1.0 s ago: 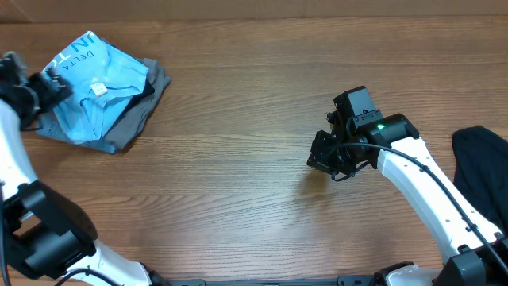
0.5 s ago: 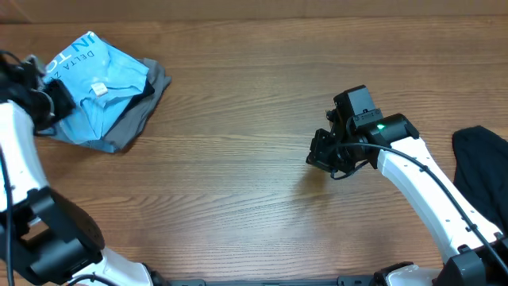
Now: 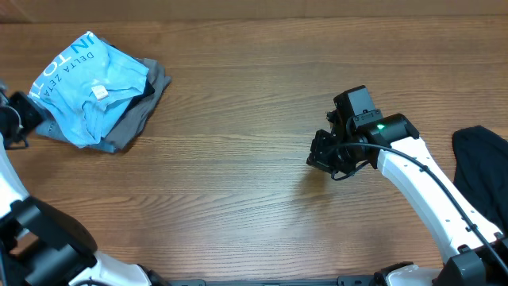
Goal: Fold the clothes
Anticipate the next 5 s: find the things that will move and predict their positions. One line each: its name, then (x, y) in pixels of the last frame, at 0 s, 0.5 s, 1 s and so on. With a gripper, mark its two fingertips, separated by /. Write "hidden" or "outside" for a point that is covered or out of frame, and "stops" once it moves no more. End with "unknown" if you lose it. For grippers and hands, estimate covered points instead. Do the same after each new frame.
robot's left gripper: (32, 119)/(42, 110) (46, 127)/(46, 126) (51, 87)/(51, 86) (109, 97)/(119, 93) (76, 95)/(138, 101) (78, 144)/(144, 150) stops
robot's right gripper: (309, 162)/(309, 162) (309, 165)/(310, 165) (308, 161)/(308, 161) (309, 162)/(309, 162) (320, 119)/(330, 120) (335, 126)/(375, 124) (341, 111)/(386, 103) (357, 168)/(400, 158) (352, 167)/(391, 160) stops

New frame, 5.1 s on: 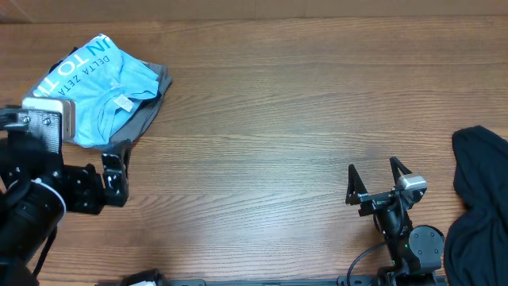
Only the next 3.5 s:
robot's left gripper: (72, 135)/(140, 141) (121, 126)/(177, 146) (145, 156)/(193, 174) (159, 164)/(200, 181) stops

